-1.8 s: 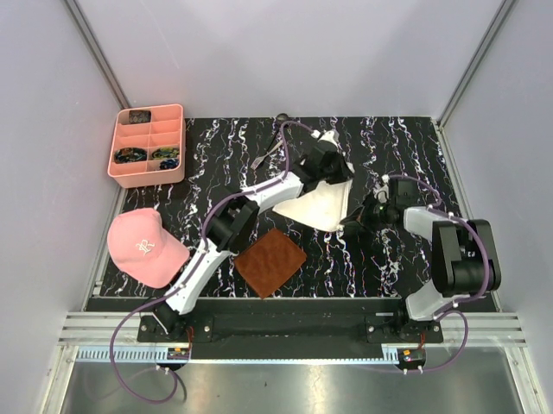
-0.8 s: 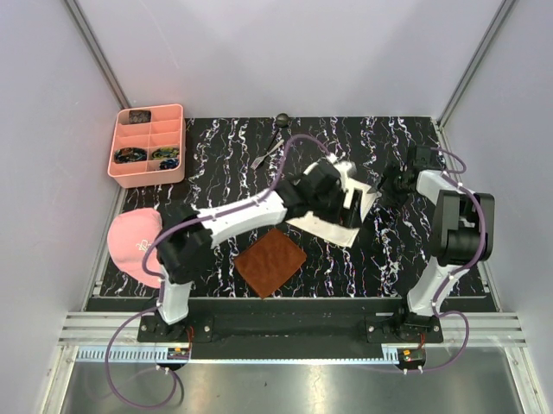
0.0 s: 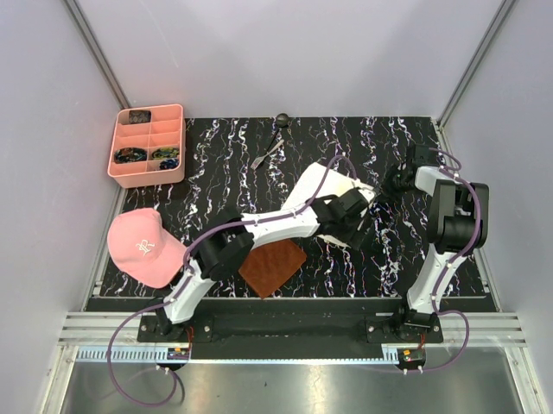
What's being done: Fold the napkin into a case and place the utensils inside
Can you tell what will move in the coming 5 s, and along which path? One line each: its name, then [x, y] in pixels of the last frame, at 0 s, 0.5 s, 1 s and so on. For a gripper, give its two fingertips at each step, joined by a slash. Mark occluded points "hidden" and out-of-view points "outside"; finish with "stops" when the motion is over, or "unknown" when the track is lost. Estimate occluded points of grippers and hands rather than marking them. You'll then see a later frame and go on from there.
white cloth napkin: [329, 202] [328, 201] [333, 202] [338, 202] [341, 203] [351, 205] [351, 205] [351, 205] [351, 205] [350, 206] [346, 208]
robot's left gripper: [340, 232]/[359, 244] [344, 240]/[344, 240] [350, 248]/[366, 258] [296, 189]/[315, 189] [283, 194]/[300, 189] [284, 193]/[300, 188] [282, 192]/[298, 186] [273, 194]/[289, 185] [270, 196]/[284, 187] [270, 196]/[285, 186] [268, 203]/[284, 190]
robot's right gripper: [371, 195]/[376, 199] [374, 193]/[374, 193] [374, 185]/[374, 185] [368, 180]/[380, 185] [352, 225]/[352, 225] [367, 189]/[370, 190] [322, 210]/[328, 211] [312, 217]/[325, 215] [315, 228]/[330, 225] [321, 238]/[332, 236] [317, 238]/[317, 238]

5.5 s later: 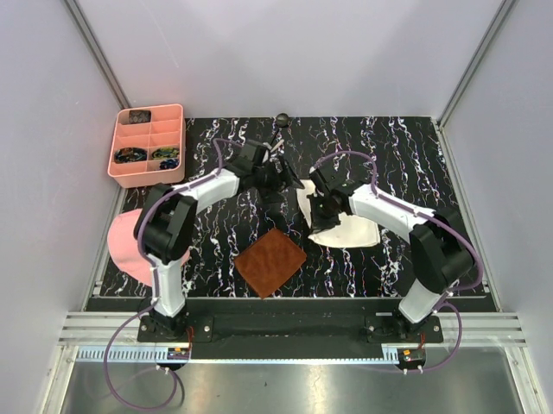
white cloth napkin: [340, 215] [342, 215] [342, 214] [341, 215] [333, 219] [324, 222] [332, 224] stops
robot's left gripper: [285, 199]/[303, 187] [291, 203]/[307, 191] [296, 200]/[310, 188] [300, 196]/[304, 191] [292, 194]/[292, 194] [290, 190]/[290, 190] [300, 193]/[300, 193] stops
robot's right gripper: [313, 232]/[313, 232] [320, 228]/[320, 228] [320, 226]/[320, 226] [319, 226]/[319, 226] [307, 240]/[307, 240] [309, 247]/[309, 247] [322, 249]/[322, 249] [325, 244]/[325, 244] [321, 244]/[327, 248] [324, 206]/[327, 208] [322, 197]/[322, 197]

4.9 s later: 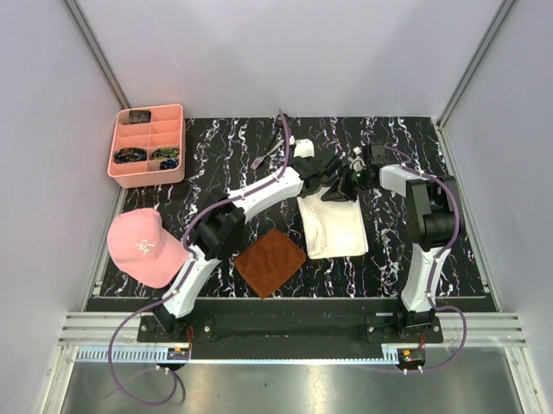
white cloth napkin: [333, 222] [333, 221] [333, 218] [334, 217] [334, 217] [336, 218] [339, 218] stops
robot's left gripper: [299, 189]/[299, 189] [302, 188]/[302, 188] [313, 189]/[313, 189] [320, 186]/[320, 186] [323, 185]/[323, 185] [335, 183]/[335, 183] [339, 184]/[339, 184] [339, 185]/[339, 185] [340, 184]/[340, 184] [337, 187]/[339, 187] [319, 182]/[334, 181]
robot's right gripper: [323, 199]/[323, 199] [316, 197]/[316, 197] [311, 196]/[311, 196] [325, 191]/[327, 192] [332, 207]/[332, 207] [332, 207]/[332, 207] [348, 202]/[350, 203] [341, 206]/[348, 210] [338, 204]/[347, 210] [338, 202]/[338, 202] [340, 200]/[340, 200]

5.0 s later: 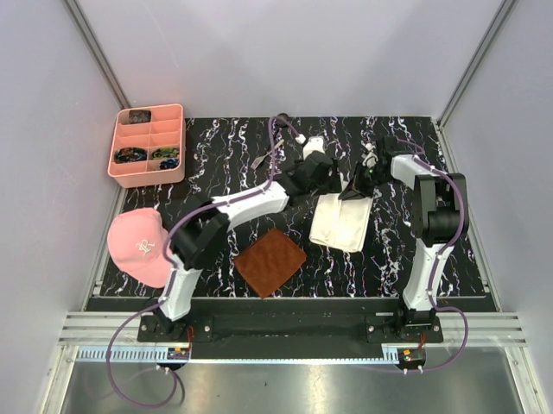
white cloth napkin: [342, 215] [342, 215] [344, 212] [346, 209] [347, 207] [347, 206] [348, 205] [350, 205] [352, 206] stops
robot's left gripper: [316, 184]/[338, 182] [326, 202]/[326, 202] [329, 222]/[329, 222] [336, 230]/[336, 230] [338, 230]/[338, 230] [338, 231]/[338, 231] [328, 220]/[328, 220] [336, 232]/[336, 232] [338, 232]/[338, 232] [336, 222]/[339, 221] [339, 233]/[341, 233]
robot's right gripper: [340, 199]/[340, 199] [343, 204]/[343, 204] [344, 201]/[344, 201] [345, 192]/[349, 195] [345, 176]/[351, 179] [347, 178]/[347, 178] [345, 175]/[351, 178] [347, 173]/[356, 178] [333, 182]/[335, 183] [344, 188]/[345, 189] [343, 182]/[347, 185]

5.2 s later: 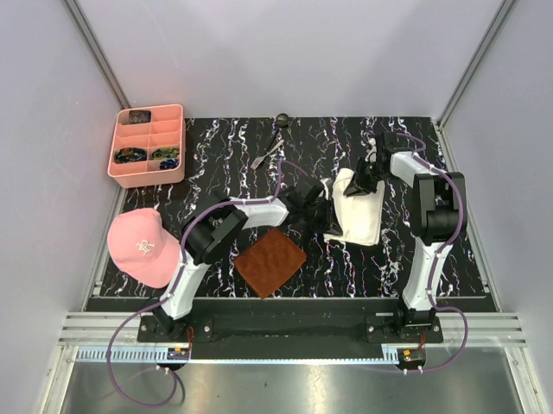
white cloth napkin: [356, 209] [355, 210] [357, 210] [357, 215] [357, 217] [358, 217] [358, 217] [352, 217] [341, 216] [341, 216] [337, 214]
robot's left gripper: [339, 233]/[342, 233] [344, 215]/[348, 214] [343, 233]/[346, 233] [341, 240]/[346, 239] [341, 213]/[344, 212] [344, 242]/[346, 242] [344, 240]/[346, 240] [342, 242]/[344, 242] [322, 229]/[337, 230] [340, 241]/[355, 246] [344, 233]/[365, 243]
robot's right gripper: [345, 193]/[347, 194] [344, 193]/[349, 196] [345, 200]/[349, 202] [348, 190]/[355, 194] [351, 190]/[352, 190] [354, 192]/[356, 192] [355, 184]/[358, 186] [347, 188]/[351, 189] [347, 181]/[367, 189] [360, 227]/[376, 238] [357, 230]/[357, 230]

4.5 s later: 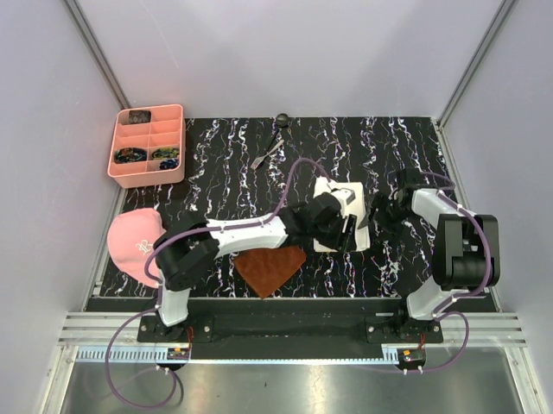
robot's left gripper: [340, 241]/[355, 246] [344, 233]/[365, 243] [352, 235]/[364, 241] [351, 236]/[351, 236] [348, 237]/[348, 237] [347, 233]/[347, 233] [345, 234]/[356, 238] [318, 200]/[320, 200] [322, 212]/[323, 212] stops
robot's right gripper: [360, 227]/[376, 238] [357, 230]/[357, 230] [354, 227]/[354, 227] [356, 211]/[371, 227] [352, 203]/[365, 219] [353, 202]/[362, 215] [357, 203]/[357, 203] [357, 203]/[357, 203] [351, 202]/[351, 202] [336, 203]/[336, 203] [332, 205]/[332, 205]

